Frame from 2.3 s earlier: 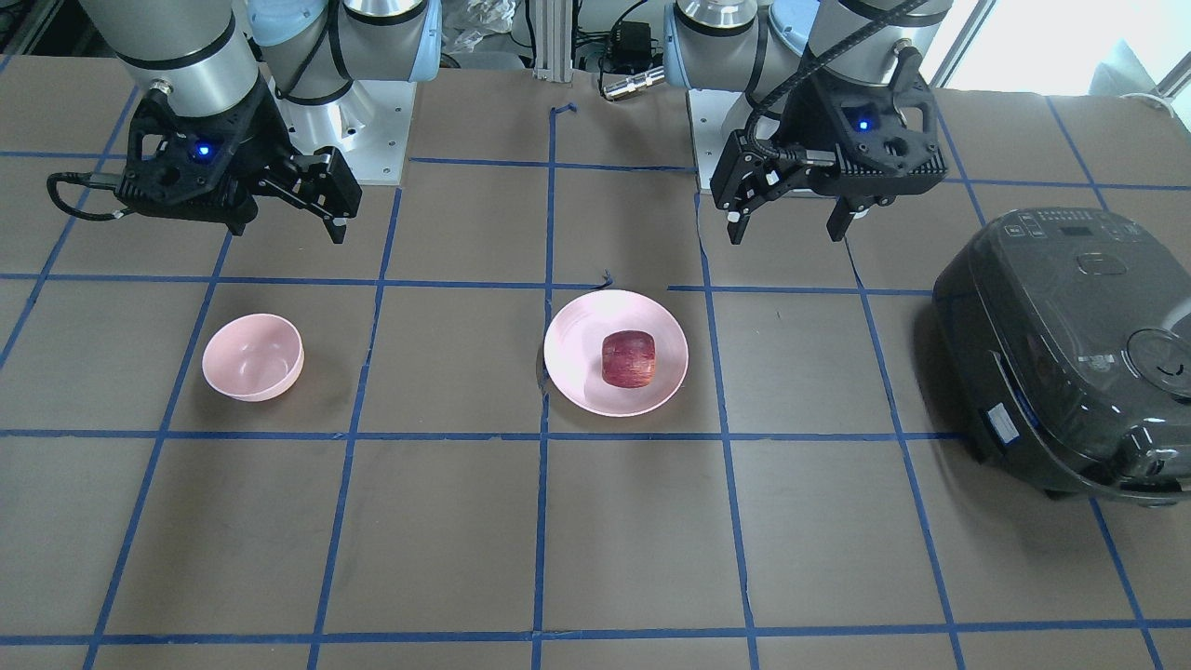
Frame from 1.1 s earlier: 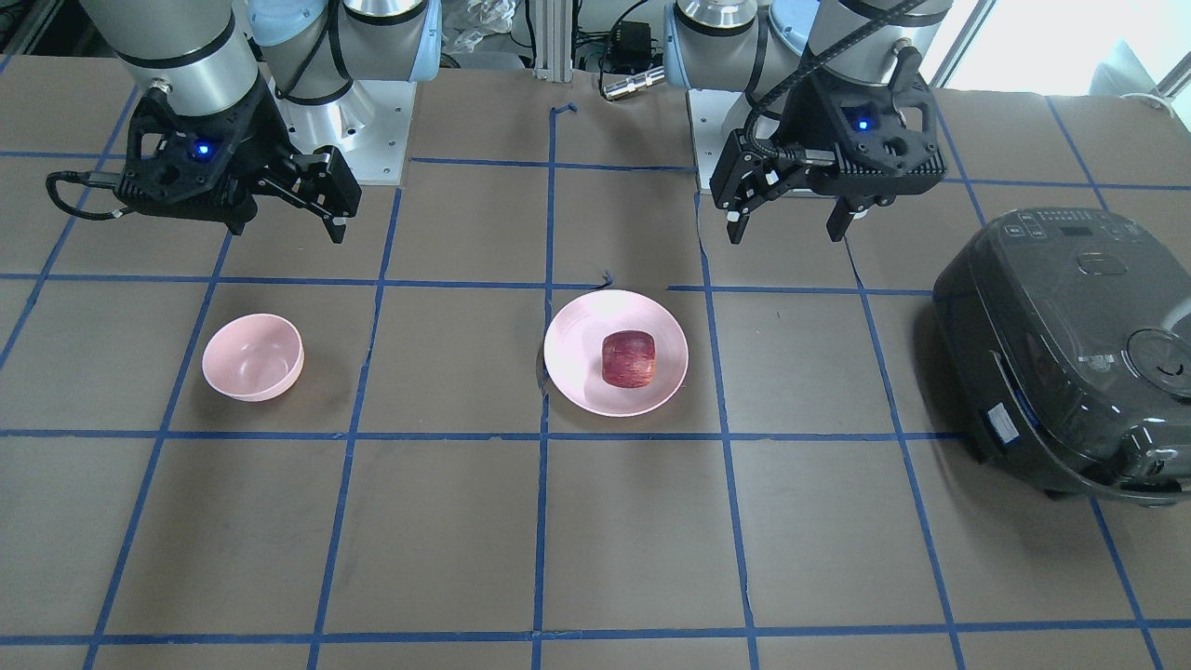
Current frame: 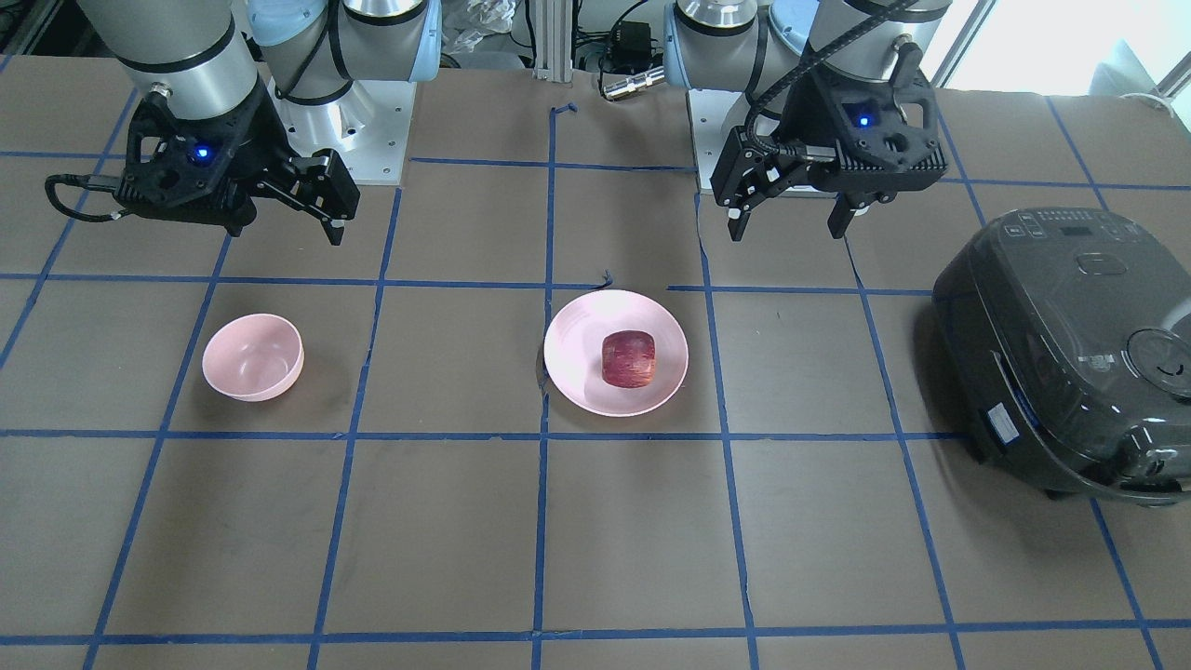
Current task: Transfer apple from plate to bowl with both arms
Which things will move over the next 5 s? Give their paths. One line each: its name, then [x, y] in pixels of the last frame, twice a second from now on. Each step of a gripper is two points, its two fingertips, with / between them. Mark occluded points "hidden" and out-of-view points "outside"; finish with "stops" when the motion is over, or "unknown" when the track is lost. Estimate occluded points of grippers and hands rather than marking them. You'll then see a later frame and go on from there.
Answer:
small pink bowl: [253, 357] [253, 357] [253, 357] [253, 357] [253, 357] [255, 357] [257, 356] [277, 354] [319, 349] [361, 345] [434, 346]
robot's left gripper: [830, 236]/[739, 238] [828, 237]/[737, 239] [793, 266]/[711, 269] [711, 319]/[639, 324] [683, 358]/[616, 364] [658, 370]/[592, 375] [656, 374]/[591, 377] [650, 374]/[594, 376] [645, 380]/[595, 381] [642, 378]/[589, 379] [642, 367]/[585, 370]
robot's right gripper: [334, 239]/[242, 230] [335, 240]/[244, 231] [325, 256]/[234, 246] [215, 310]/[125, 313] [206, 357]/[131, 367] [238, 373]/[172, 384] [232, 375]/[194, 381] [217, 372]/[214, 372] [235, 362]/[232, 363] [317, 360]/[314, 360] [409, 359]/[406, 359]

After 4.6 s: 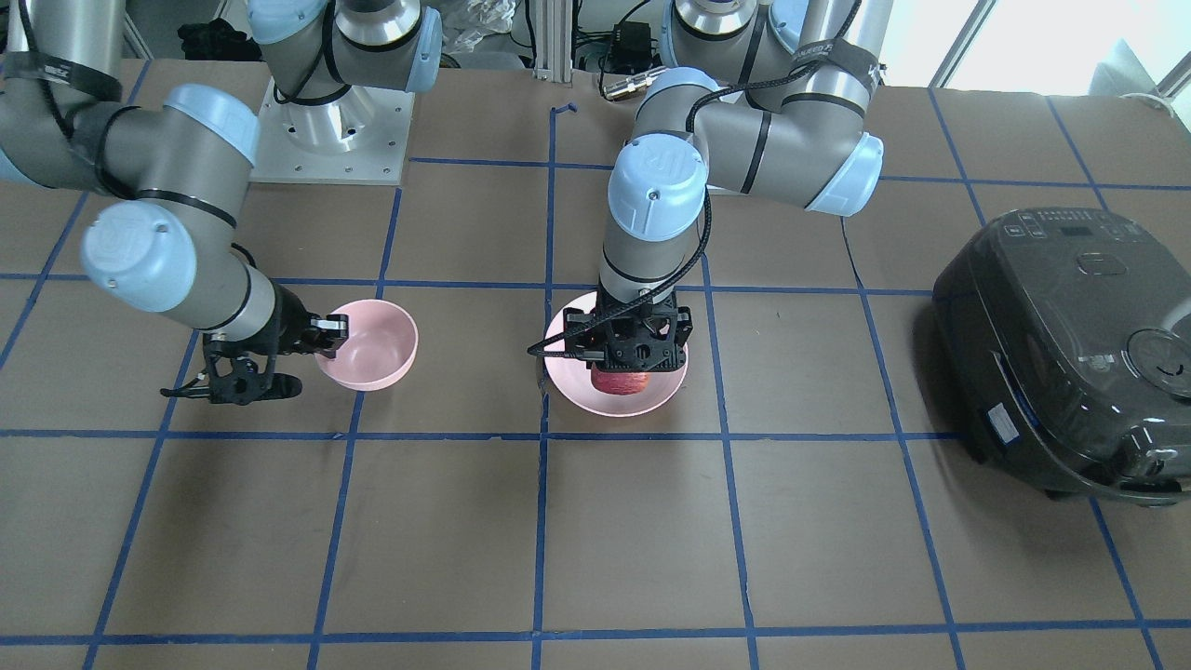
red apple: [622, 367] [615, 362] [601, 356] [586, 350] [571, 344] [514, 342] [469, 343] [456, 350] [443, 357] stops
small pink bowl: [367, 344] [445, 346] [452, 351] [447, 356] stops
robot's left gripper: [642, 376]/[588, 378] [641, 366]/[583, 370] [631, 365]/[575, 371] [612, 359]/[557, 367] [591, 348]/[536, 358] [530, 338]/[476, 349] [464, 349]/[410, 358] [458, 357]/[405, 367] [462, 364]/[408, 374] [476, 360]/[406, 369] [520, 320]/[443, 325]
robot's right gripper: [334, 359]/[331, 359] [413, 360]/[410, 360] [412, 368]/[409, 368] [405, 369]/[400, 369] [406, 369]/[347, 371] [346, 359]/[266, 357] [312, 340]/[224, 336] [305, 339]/[215, 334] [301, 337]/[210, 332] [292, 338]/[202, 331] [288, 338]/[198, 331]

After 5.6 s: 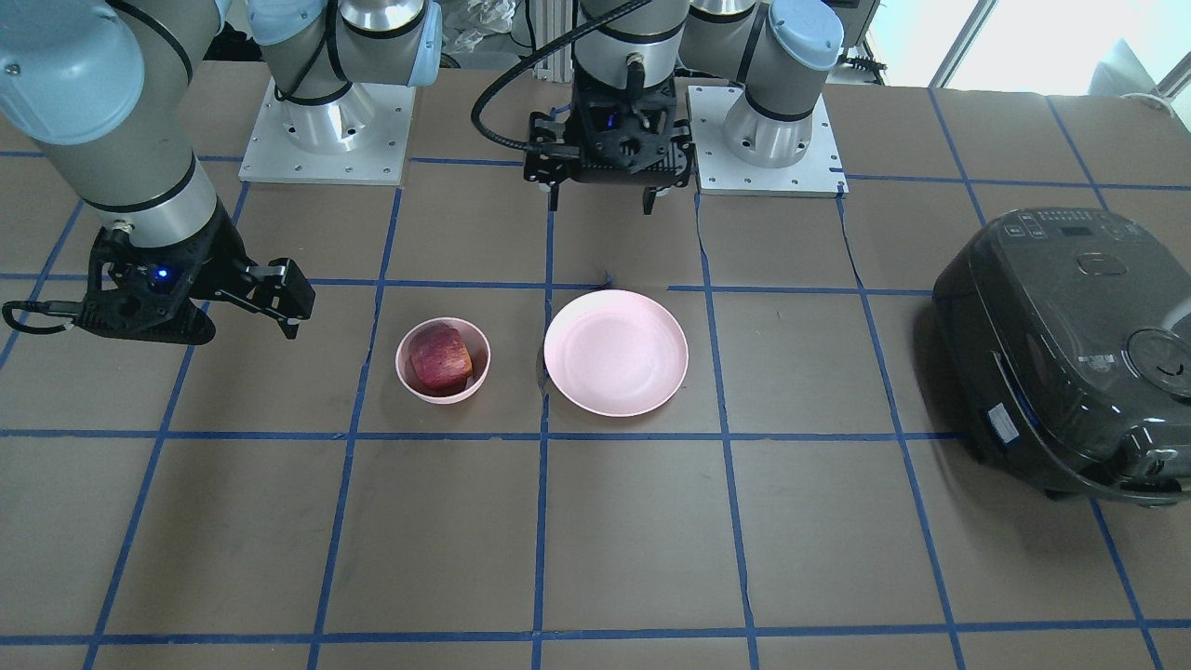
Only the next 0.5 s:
robot's left gripper: [631, 220]/[547, 217] [784, 212]/[694, 211]
robot's right gripper: [285, 332]/[192, 323] [315, 307]/[224, 302]

